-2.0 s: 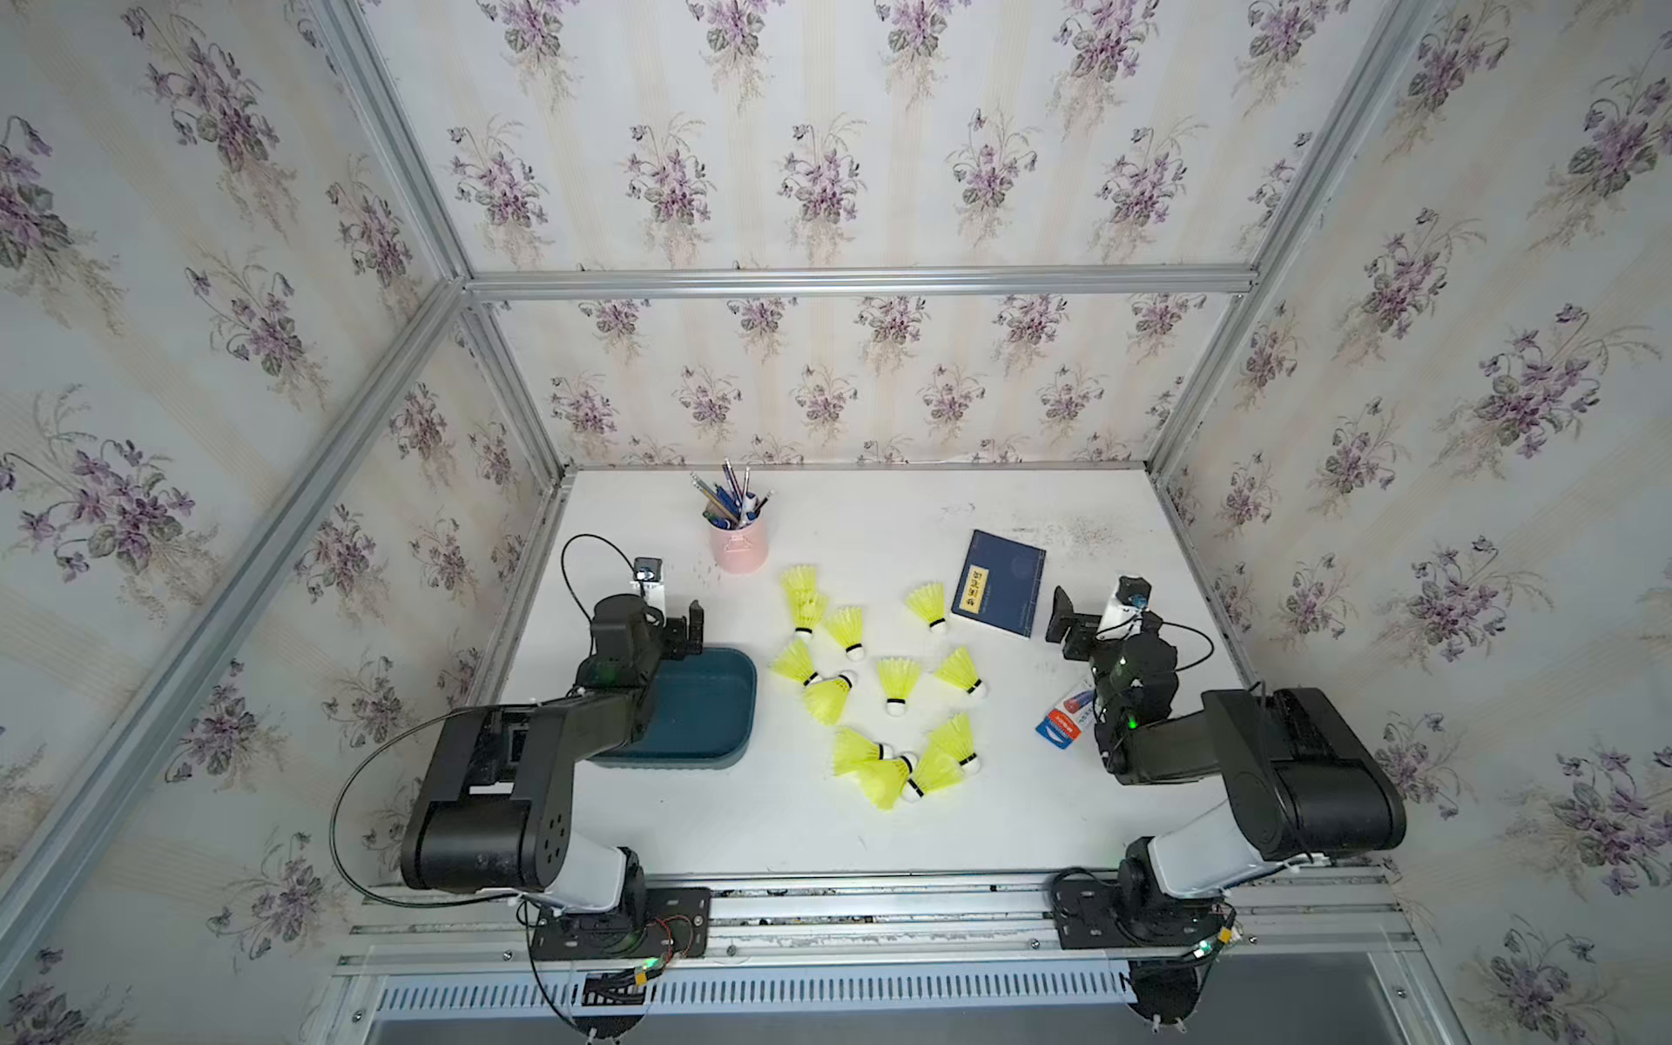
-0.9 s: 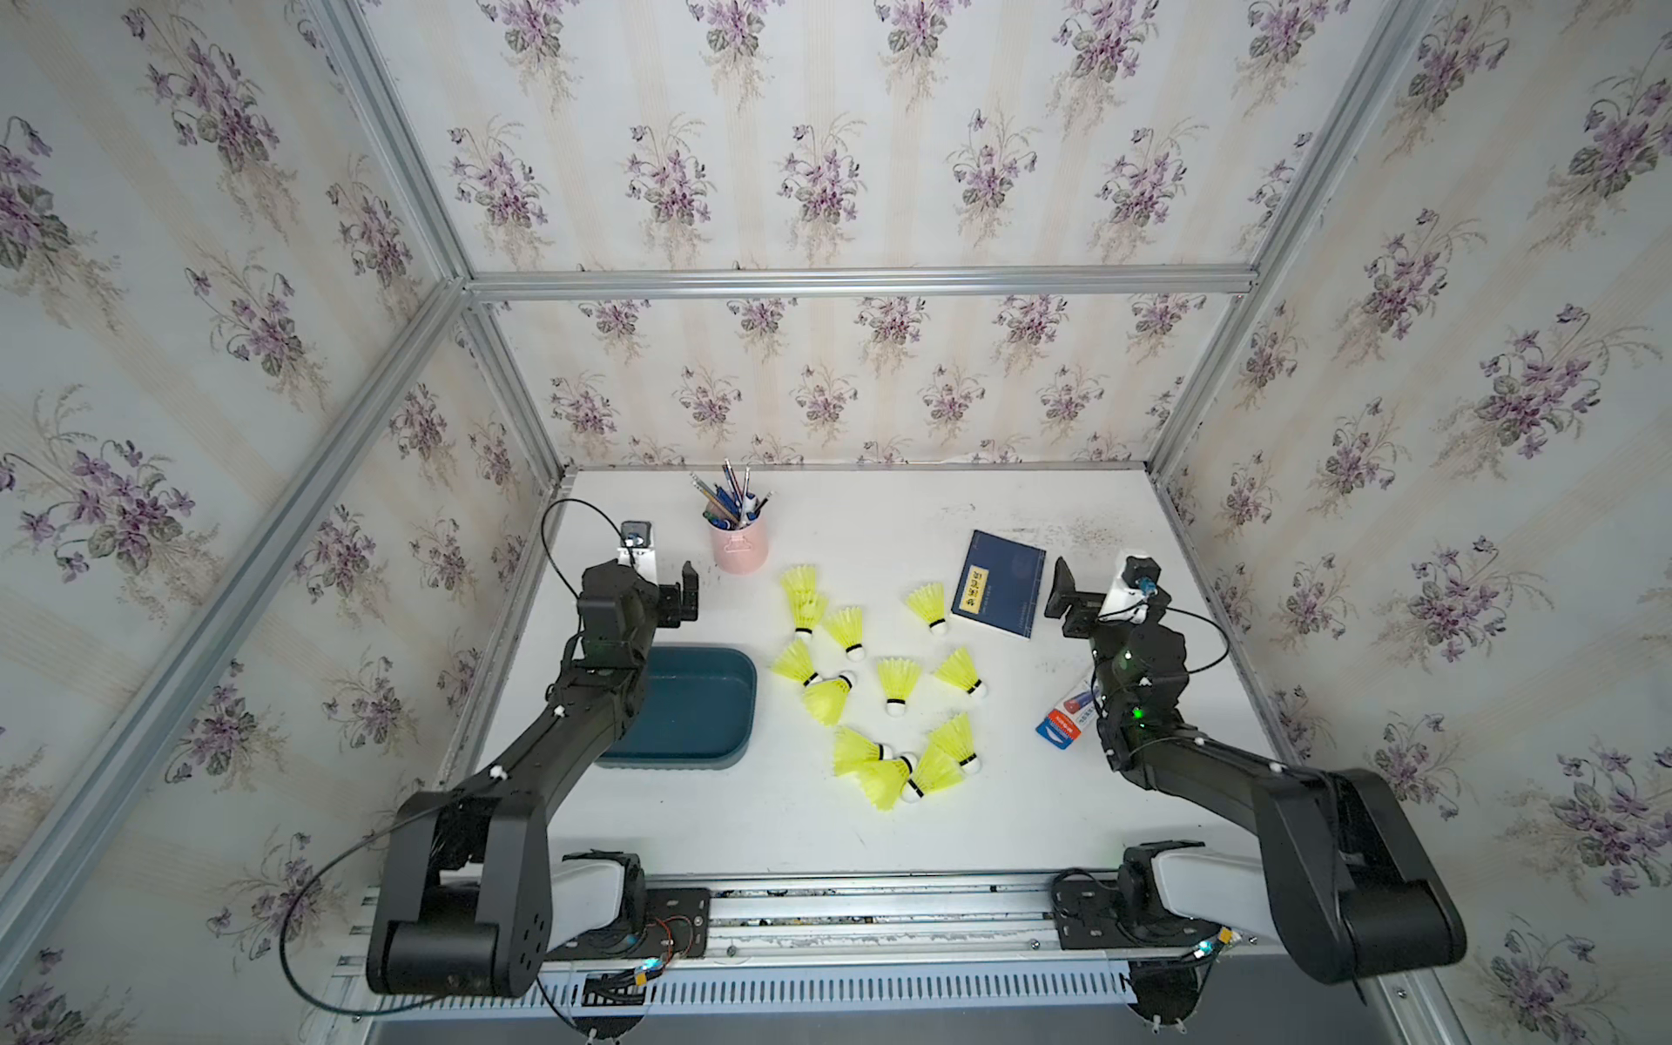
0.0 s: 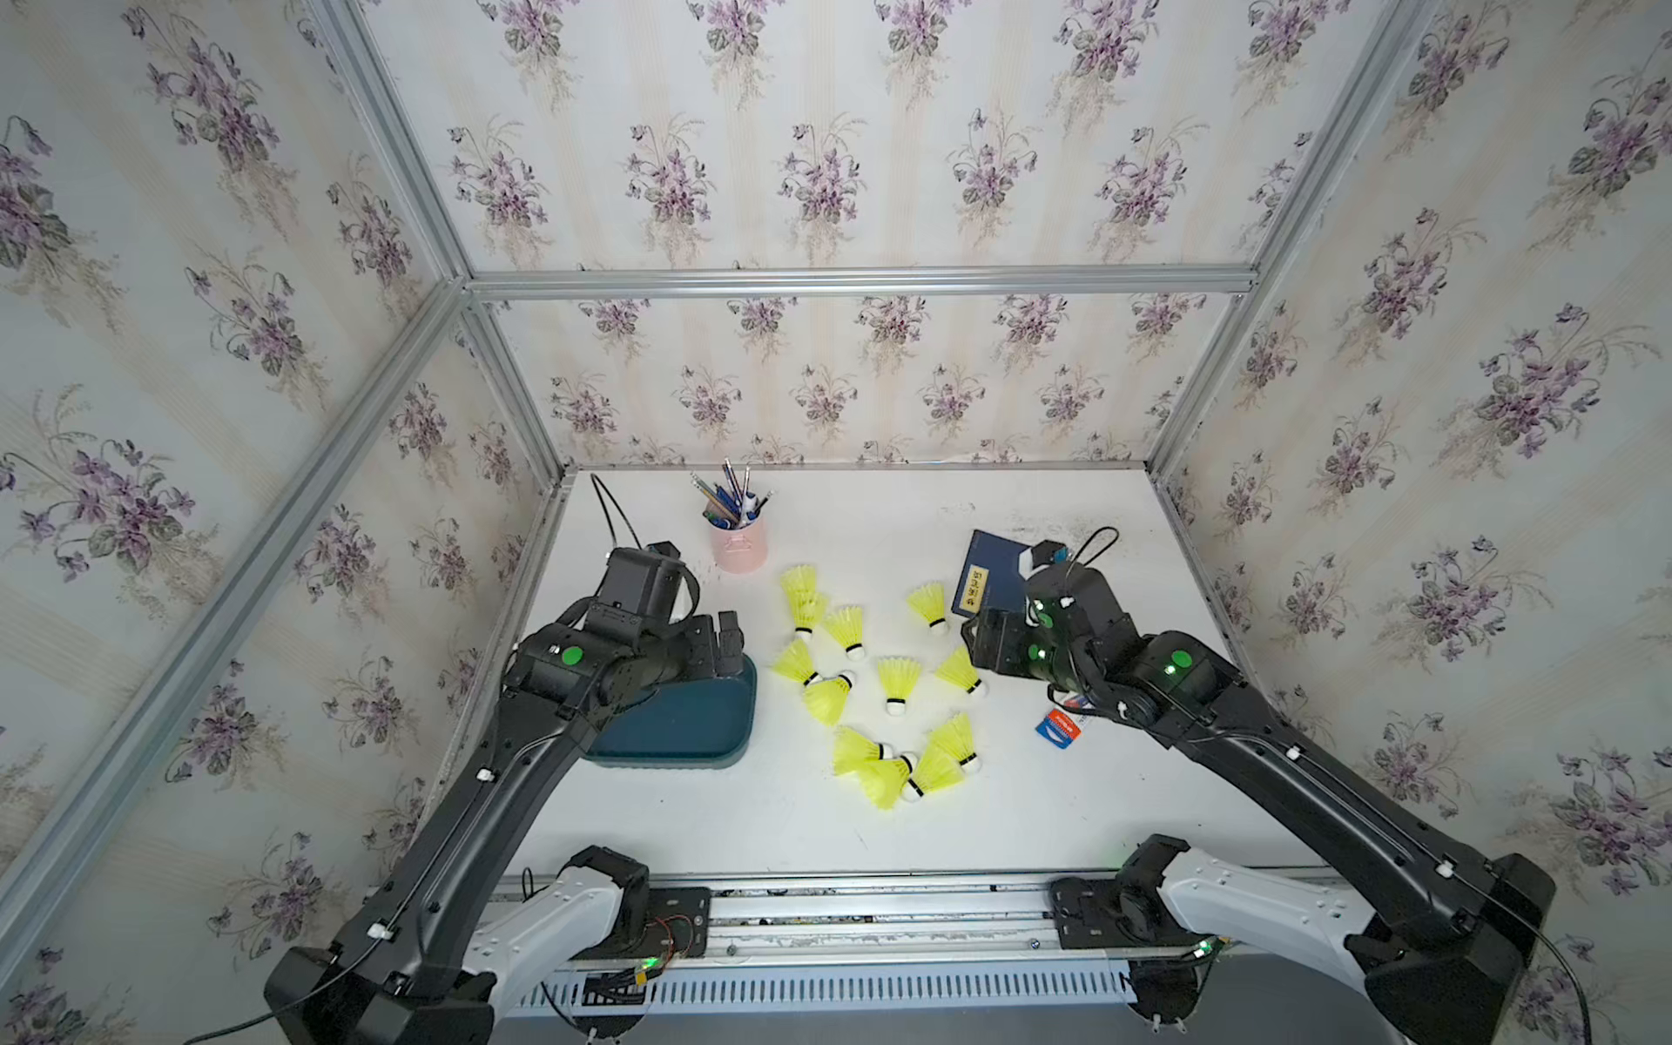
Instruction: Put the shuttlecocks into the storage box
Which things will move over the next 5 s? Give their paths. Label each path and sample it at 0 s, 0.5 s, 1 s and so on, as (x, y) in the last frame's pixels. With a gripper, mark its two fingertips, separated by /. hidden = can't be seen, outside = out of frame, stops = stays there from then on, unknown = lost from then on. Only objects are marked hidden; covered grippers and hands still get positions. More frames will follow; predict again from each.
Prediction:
teal storage box: (674, 708) (674, 708) (674, 708) (674, 708) (679, 711) (685, 718) (719, 723) (754, 727) (803, 723) (840, 714) (850, 715)
yellow shuttlecock: (799, 585) (799, 585) (799, 585) (799, 585) (799, 585) (799, 585) (792, 573) (784, 561) stops
yellow shuttlecock: (807, 611) (807, 611) (807, 611) (807, 611) (807, 611) (807, 611) (793, 596) (779, 581) stops
yellow shuttlecock: (794, 664) (794, 664) (794, 664) (794, 664) (794, 664) (781, 648) (760, 628) (740, 609) stops
yellow shuttlecock: (828, 698) (828, 698) (828, 698) (828, 698) (828, 698) (807, 677) hidden hidden (771, 611) stops
yellow shuttlecock: (899, 679) (899, 679) (899, 679) (899, 679) (899, 679) hidden hidden (867, 603) stops
yellow shuttlecock: (857, 750) (857, 750) (857, 750) (857, 750) (857, 750) (839, 690) hidden hidden hidden (799, 619) (799, 619)
yellow shuttlecock: (888, 779) (888, 779) (888, 779) (888, 779) (883, 779) (852, 718) hidden hidden hidden hidden hidden
yellow shuttlecock: (935, 771) (935, 771) (935, 771) (933, 771) hidden hidden hidden (867, 637) hidden hidden hidden
robot's left gripper: (669, 650)/(740, 639) (714, 718)/(764, 713) (726, 720)/(767, 718) (739, 719)/(769, 718) (761, 721)/(765, 721) (768, 730)/(772, 730) (783, 741)/(787, 740) (828, 737)/(832, 736) (896, 731)/(900, 731) (932, 724)/(936, 723) (940, 724)/(944, 722)
robot's right gripper: (964, 628)/(1017, 636) (967, 733)/(1008, 735) (950, 812)/(988, 810) (918, 816)/(955, 812) (894, 809)/(930, 804) (859, 744)/(894, 745) (826, 667)/(856, 674) (865, 662)/(902, 672) (964, 699)/(999, 710) (995, 732)/(1030, 744) (993, 749)/(1028, 760)

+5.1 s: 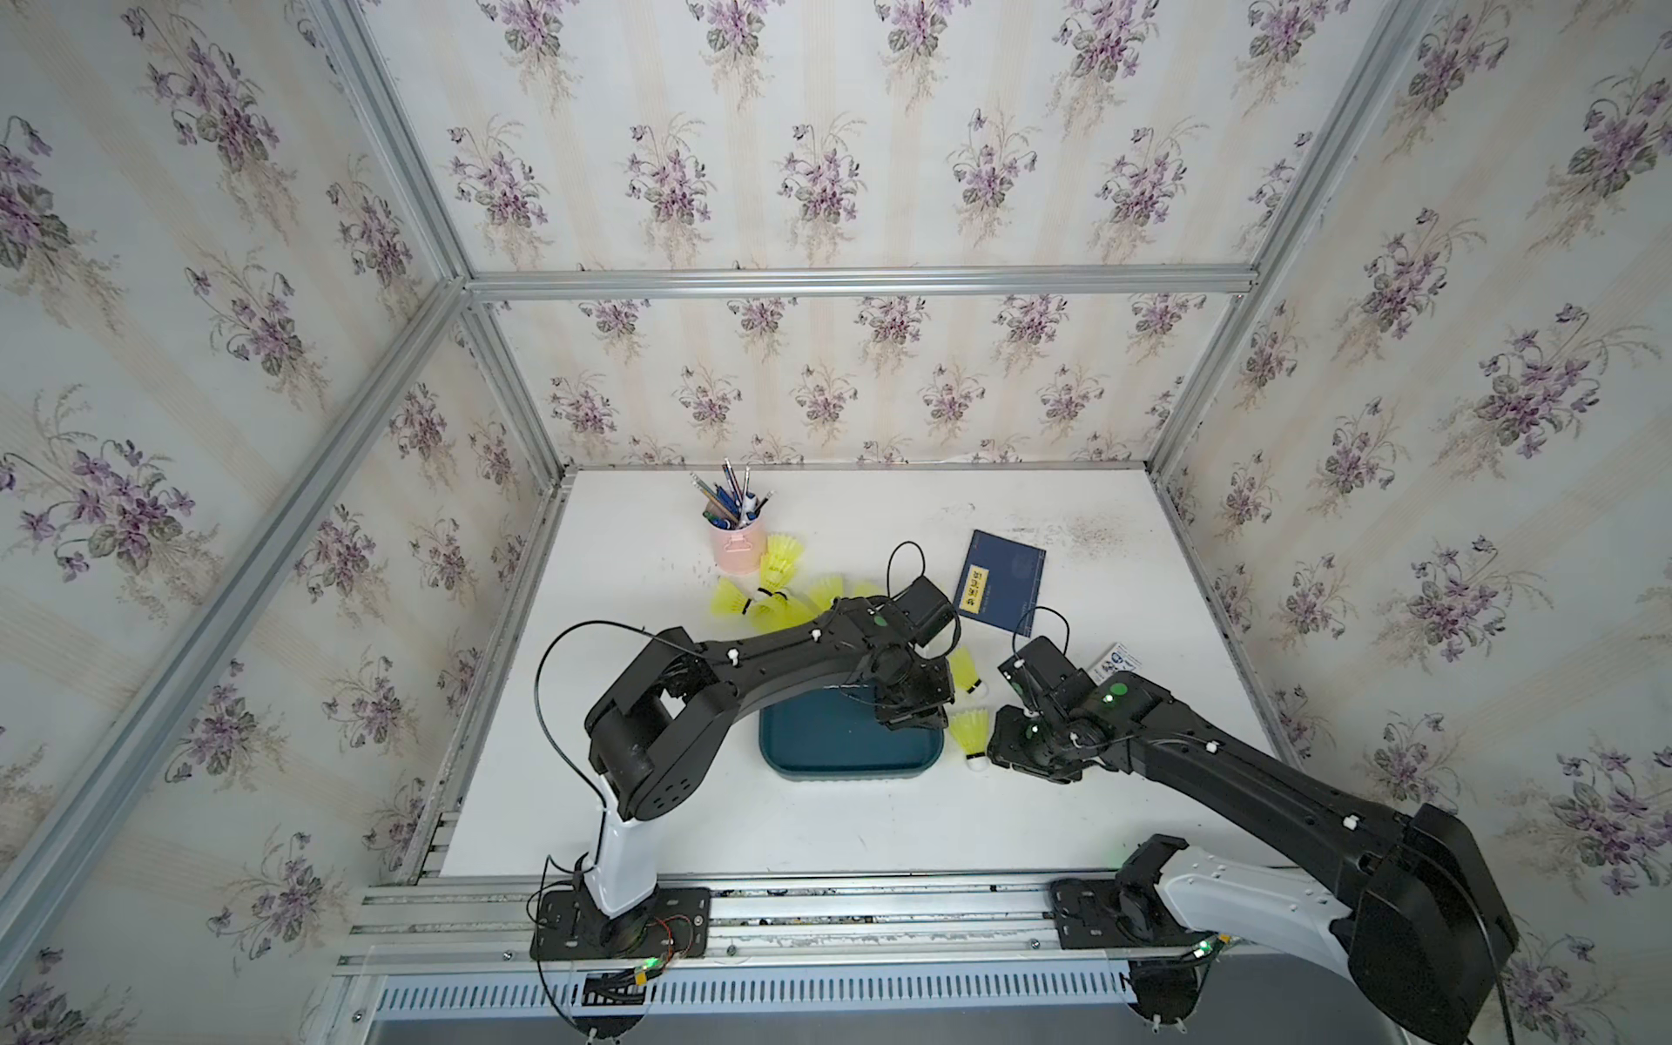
yellow shuttlecock: (969, 734) (969, 734) (969, 734) (969, 734) hidden hidden (912, 695) hidden hidden hidden hidden
robot's left gripper: (941, 726)/(946, 725) (920, 719)/(964, 708) (894, 749)/(935, 754) (919, 748)/(960, 759) (918, 747)/(959, 757) (906, 725)/(946, 733) (834, 703)/(872, 702) (816, 719)/(852, 716) stops
robot's right gripper: (990, 751)/(1025, 761) (979, 754)/(1012, 761) (968, 754)/(999, 759) (963, 754)/(992, 758) (967, 755)/(988, 757) (961, 715)/(977, 717) (900, 726)/(917, 725) stops

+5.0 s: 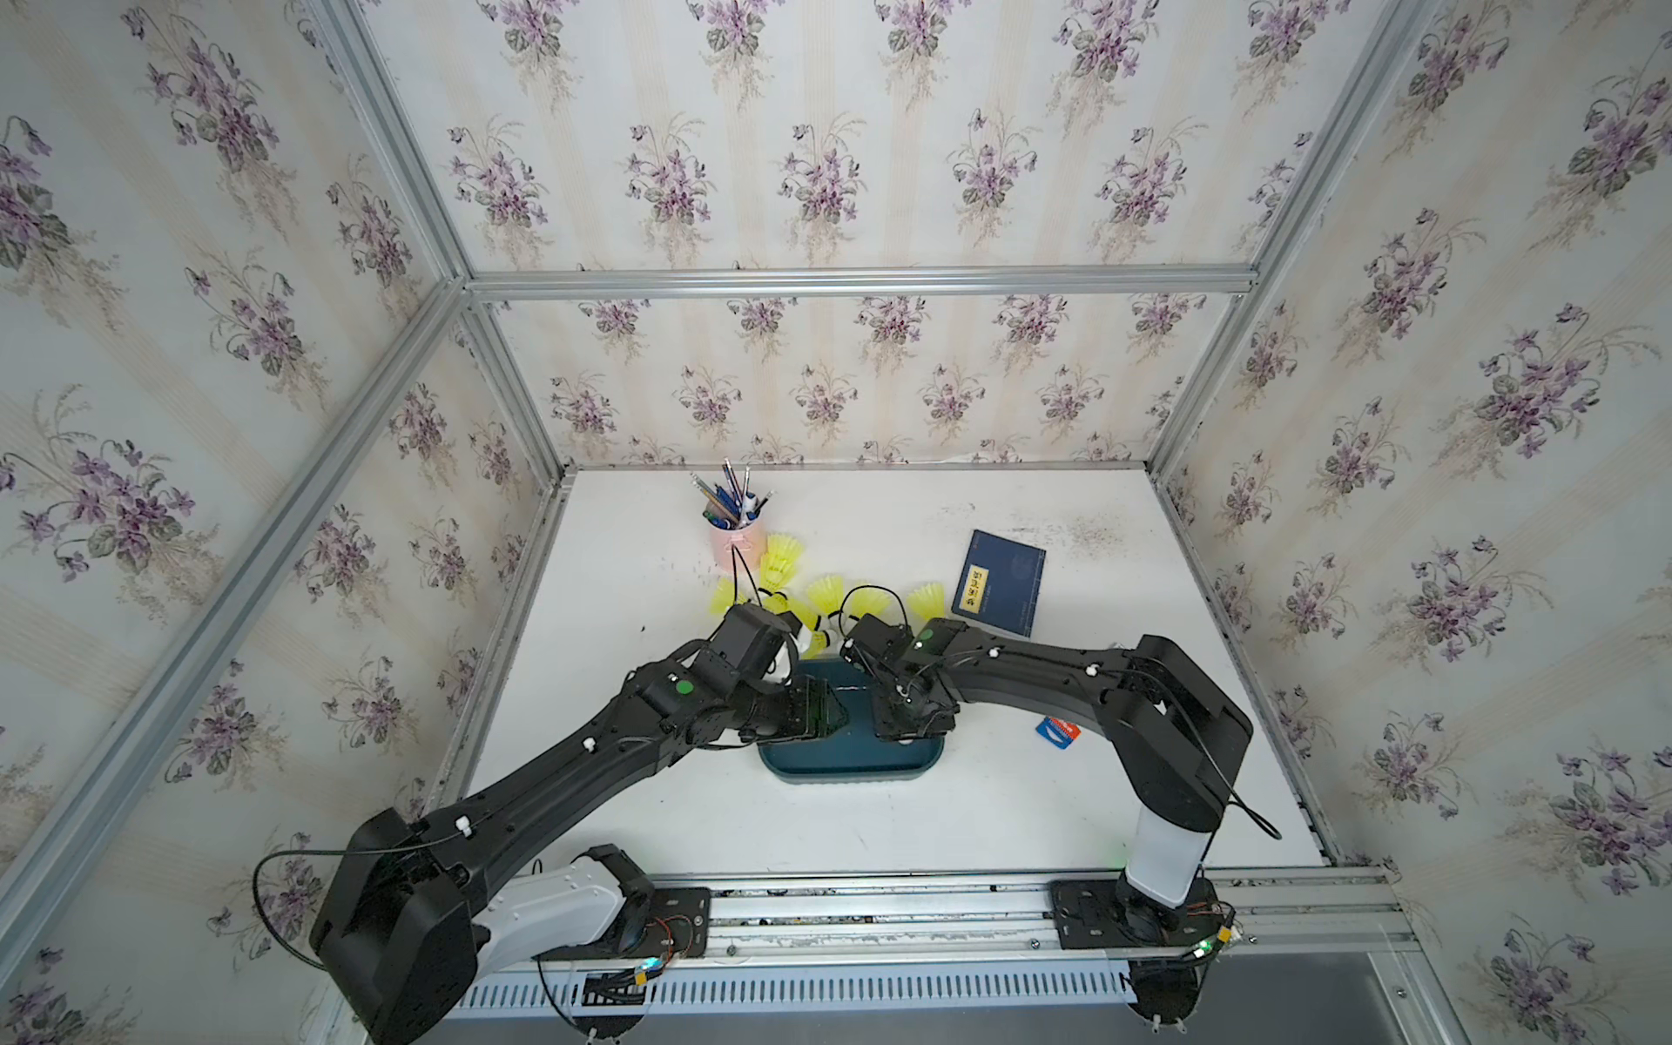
robot's left gripper: (813, 724)/(848, 719) (816, 717)/(852, 712) (839, 707)/(875, 706) (885, 699)/(924, 702) (902, 704)/(940, 709) (904, 707)/(941, 712) (904, 708)/(941, 713) (904, 708)/(941, 713) (903, 707)/(940, 712) (873, 671)/(911, 672) (786, 691)/(824, 688)
robot's right gripper: (890, 729)/(918, 727) (887, 702)/(921, 701) (947, 666)/(975, 662) (969, 678)/(993, 672) (976, 688)/(1001, 680) (971, 695)/(995, 687) (969, 690)/(990, 683) (970, 686)/(990, 681) (974, 680)/(990, 676) (945, 641)/(962, 639) (857, 699)/(875, 698)

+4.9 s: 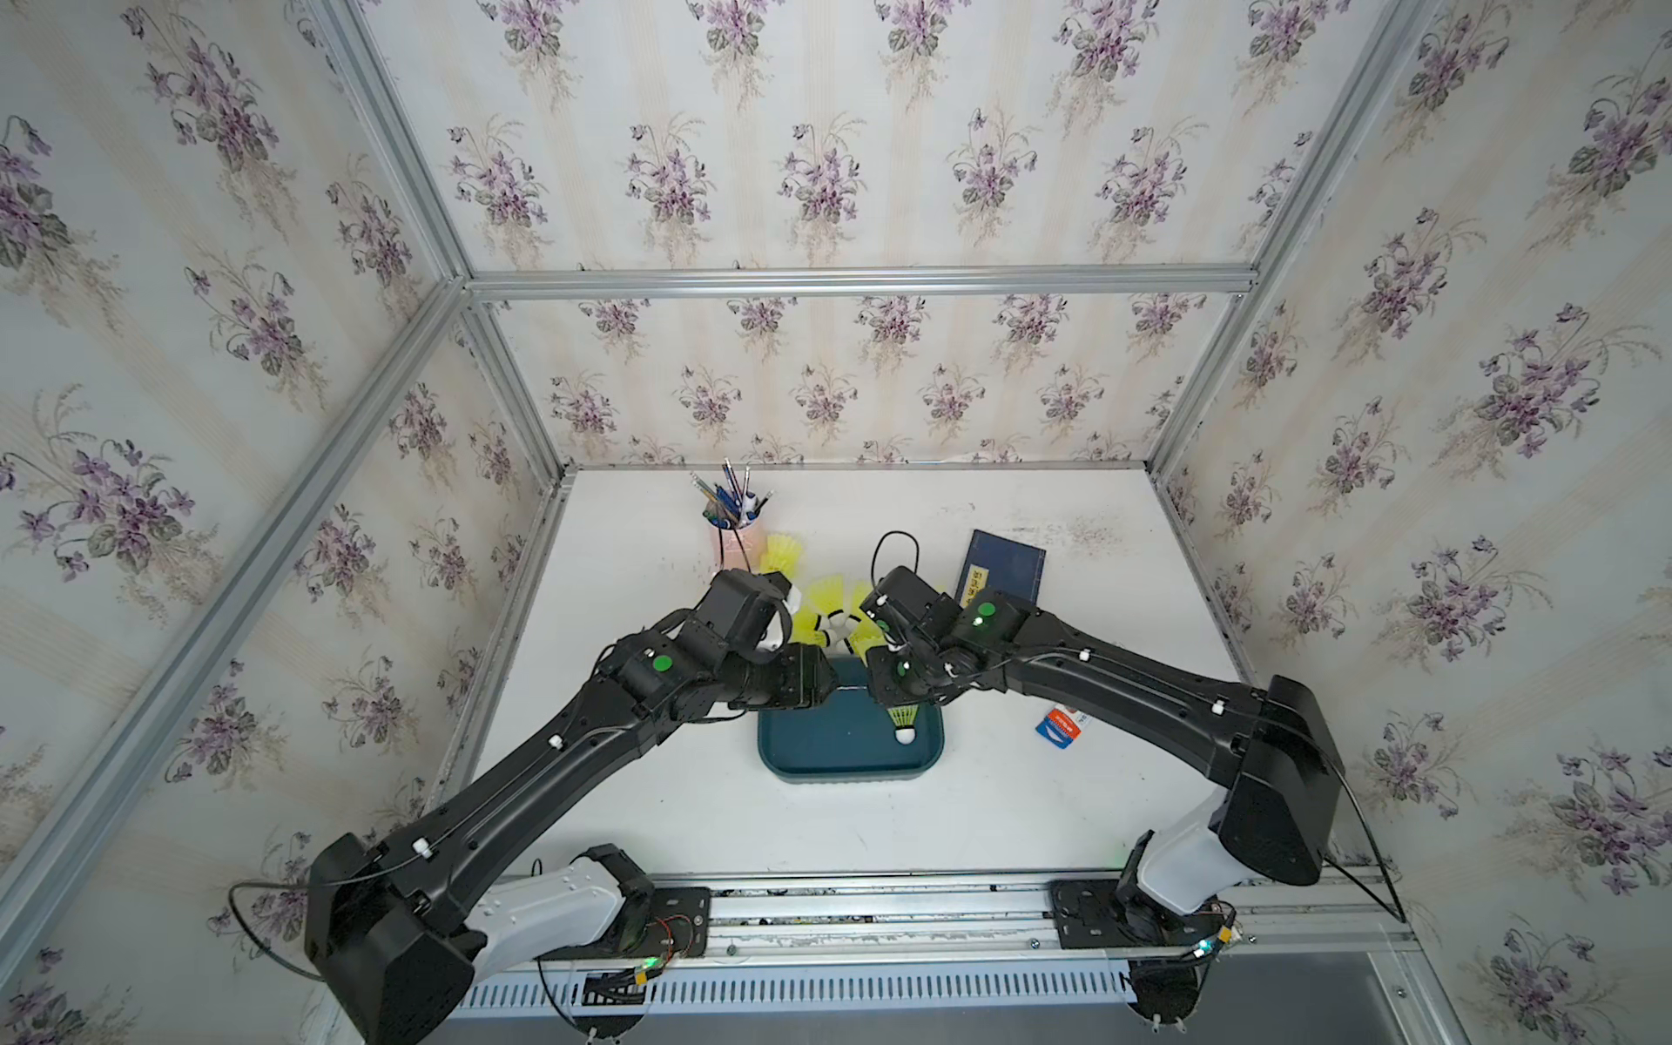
robot's left gripper: (801, 683)/(838, 680) (753, 722)/(792, 717) (738, 736)/(778, 731) (735, 742)/(775, 737) (737, 745)/(776, 741) (738, 745)/(776, 741) (740, 744)/(779, 740) (741, 734)/(780, 730) (770, 696)/(807, 689) (830, 658)/(866, 650) (879, 634)/(913, 626)
robot's right gripper: (872, 690)/(890, 687) (819, 736)/(837, 734) (798, 741)/(815, 740) (793, 746)/(809, 746) (787, 745)/(804, 745) (785, 747)/(811, 748) (779, 739)/(809, 738) (787, 721)/(820, 718) (841, 663)/(870, 661) (916, 623)/(943, 620) (942, 620)/(969, 617)

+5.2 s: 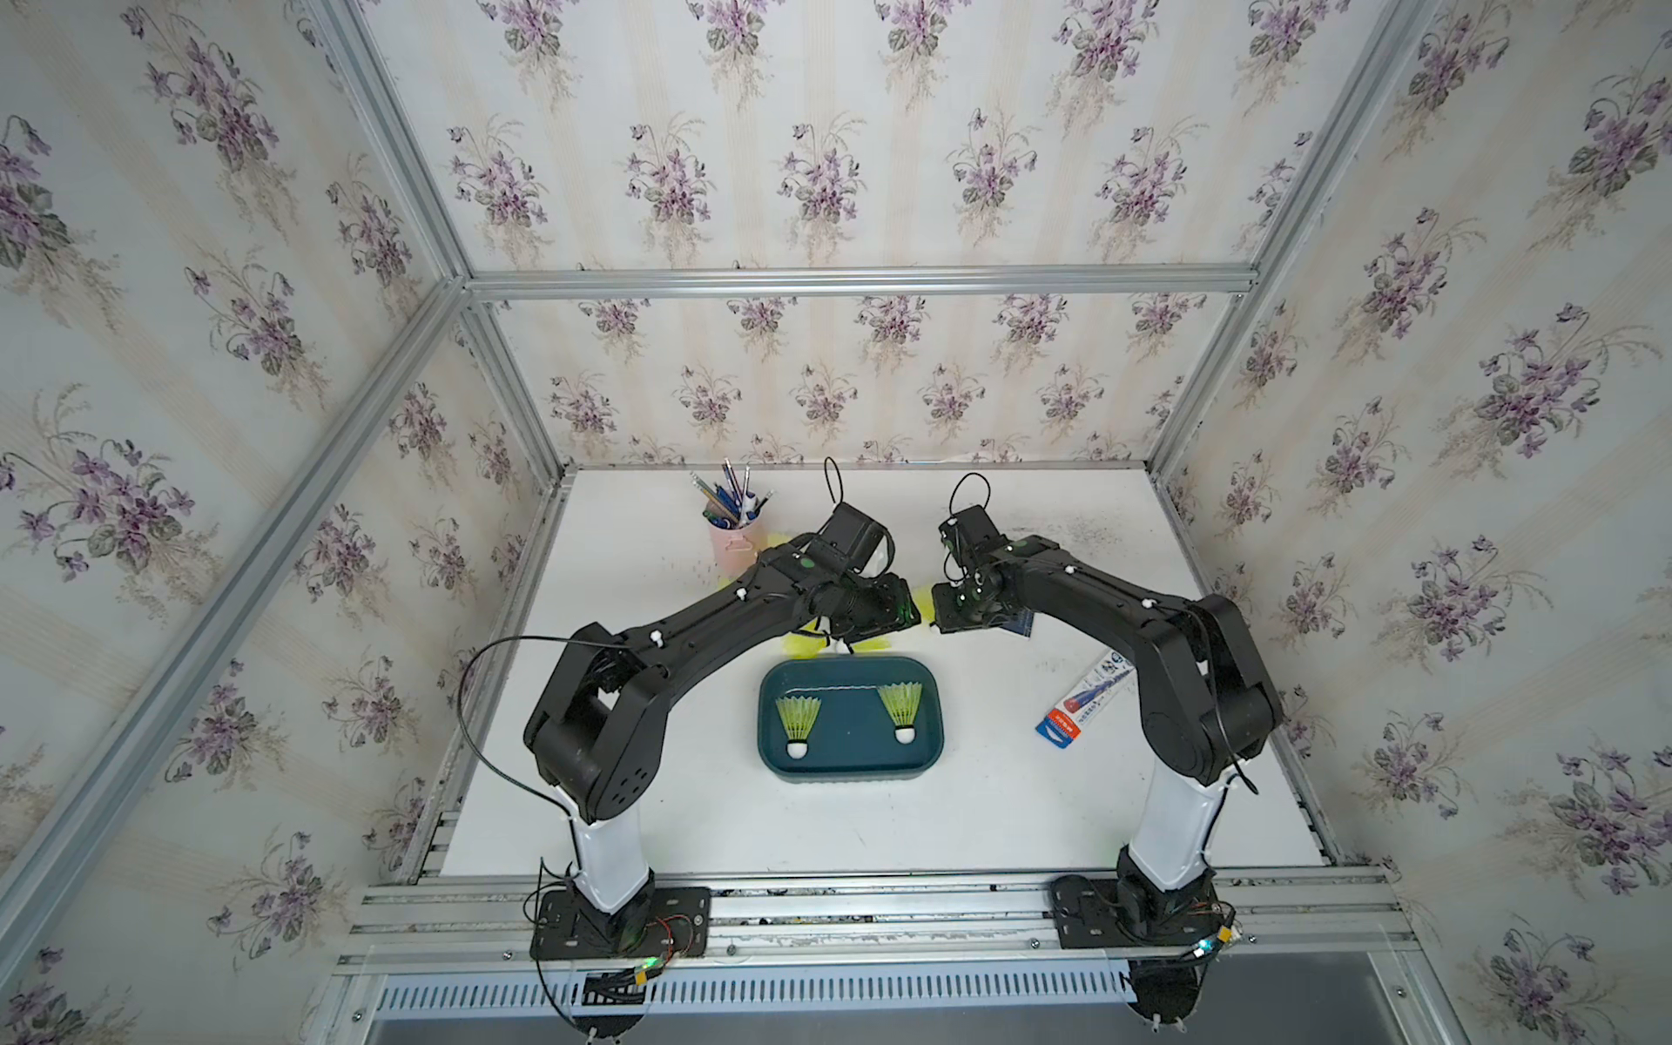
yellow shuttlecock: (927, 606) (927, 606) (927, 606) (927, 606) (918, 597) (892, 626) (860, 676) (850, 706) (843, 709) stops
robot's left gripper: (886, 629)/(920, 620) (883, 627)/(915, 617) (882, 627)/(913, 618) (881, 626)/(913, 618) (877, 620)/(910, 612) (840, 650)/(874, 646) (795, 701)/(831, 698) (774, 732)/(811, 731) stops
robot's right gripper: (937, 621)/(964, 618) (929, 628)/(955, 624) (926, 627)/(948, 624) (928, 624)/(943, 622) (926, 605)/(941, 603) (885, 641)/(901, 639) (858, 714)/(875, 711) (847, 738)/(864, 736) (840, 733)/(857, 733) (835, 733)/(851, 733) (827, 734)/(846, 734)

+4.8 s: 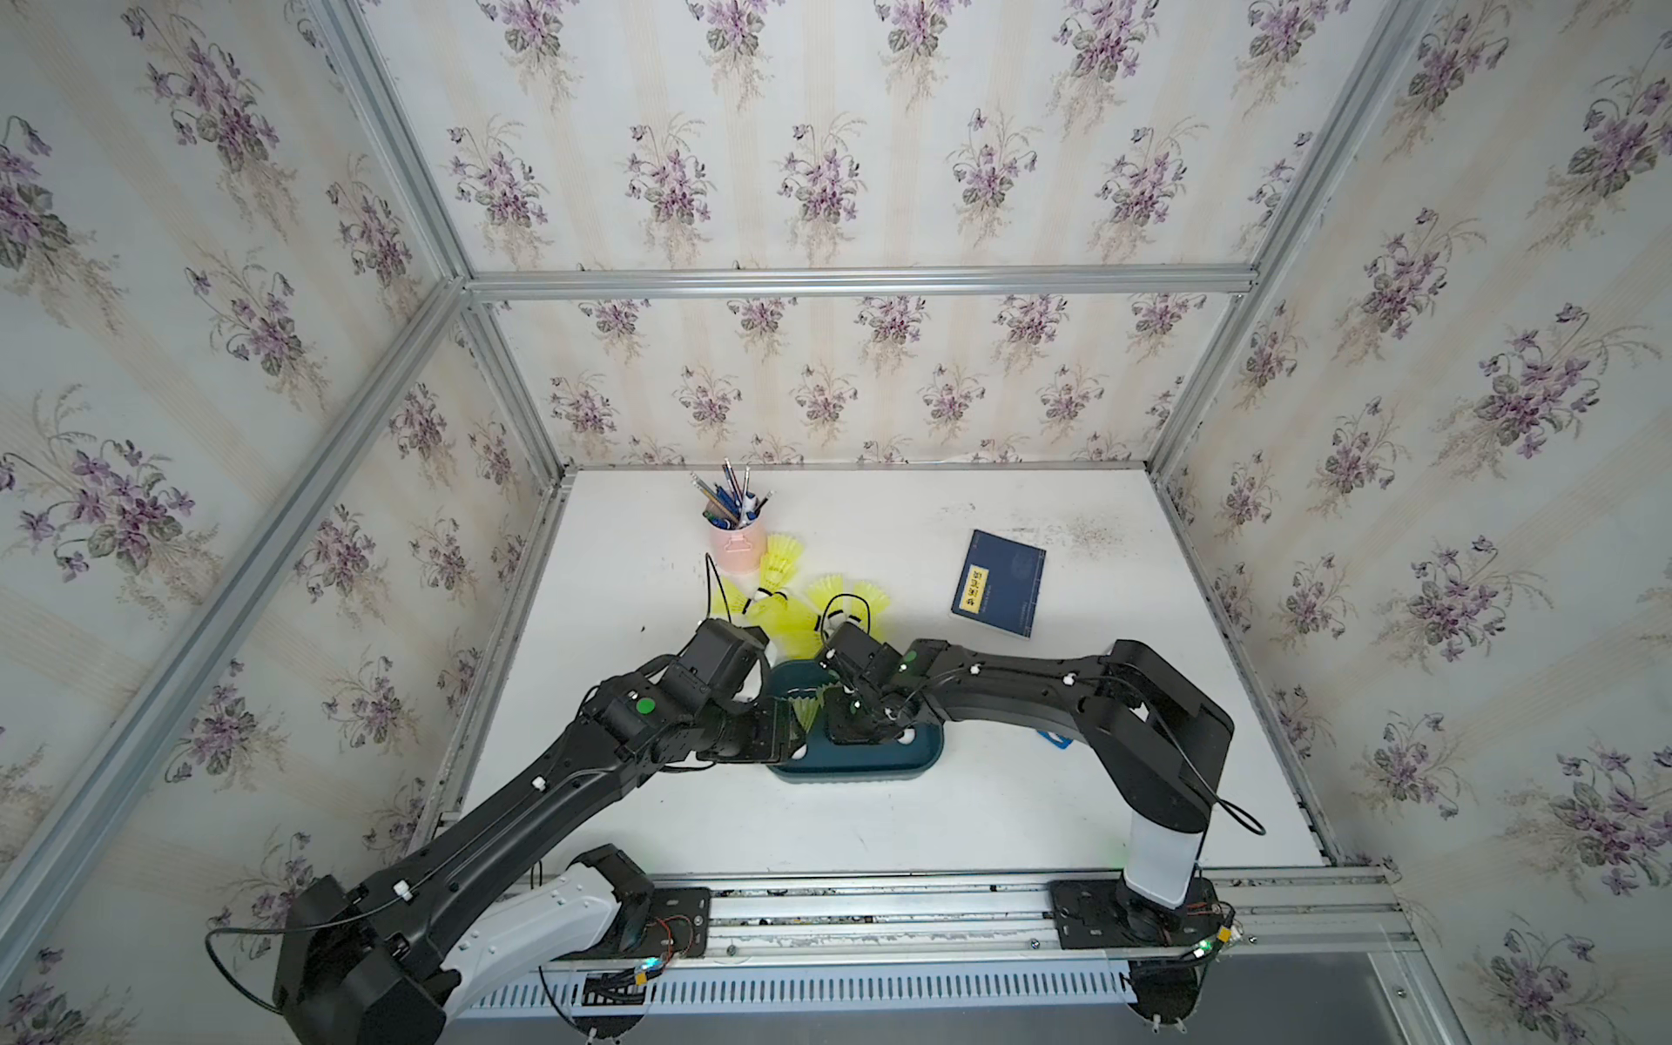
robot's left gripper: (768, 740)/(804, 739) (770, 740)/(806, 739) (770, 741)/(807, 741) (777, 723)/(814, 722) (780, 670)/(815, 662) (780, 641)/(816, 628) (776, 634)/(818, 616) (764, 638)/(807, 618) (764, 645)/(806, 625) (768, 647)/(809, 629) (777, 648)/(819, 632)
robot's right gripper: (830, 732)/(846, 732) (823, 735)/(849, 734) (822, 732)/(854, 731) (825, 708)/(857, 707) (854, 619)/(877, 618) (829, 604)/(849, 602) (828, 615)/(849, 612) (829, 615)/(849, 612) (833, 614)/(850, 612) (833, 609)/(848, 608) (834, 595)/(850, 594)

